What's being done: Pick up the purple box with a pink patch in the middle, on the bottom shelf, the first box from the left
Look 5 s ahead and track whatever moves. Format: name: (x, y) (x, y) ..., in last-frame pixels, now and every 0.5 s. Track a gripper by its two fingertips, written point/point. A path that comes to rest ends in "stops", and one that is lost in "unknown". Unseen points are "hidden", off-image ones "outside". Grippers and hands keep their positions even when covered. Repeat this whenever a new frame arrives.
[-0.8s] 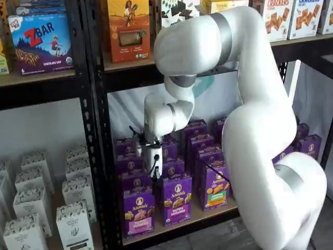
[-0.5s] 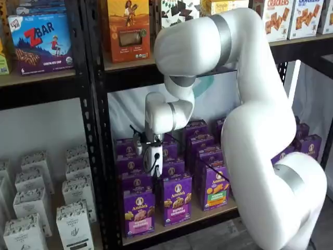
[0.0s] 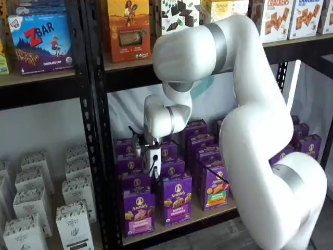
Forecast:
white gripper with black fingers: (156, 193)/(152, 184) (153, 196)/(150, 187) (152, 200)/(148, 191) (151, 204)/(147, 195) (150, 206)/(146, 196) (150, 207)/(145, 197) (149, 208)/(145, 198) (148, 209)/(144, 199) (147, 210)/(143, 200) stops

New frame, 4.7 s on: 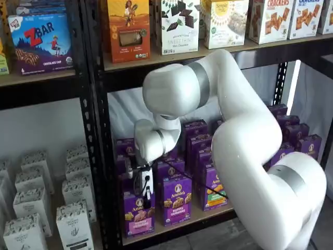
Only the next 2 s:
purple box with pink patch: (139, 213) (140, 214) (140, 215) (144, 216) (149, 213)
white gripper with black fingers: (147, 208)/(144, 202) (147, 208)/(145, 202) (148, 208)/(145, 203) (151, 208)/(149, 203) (158, 204)/(156, 198)

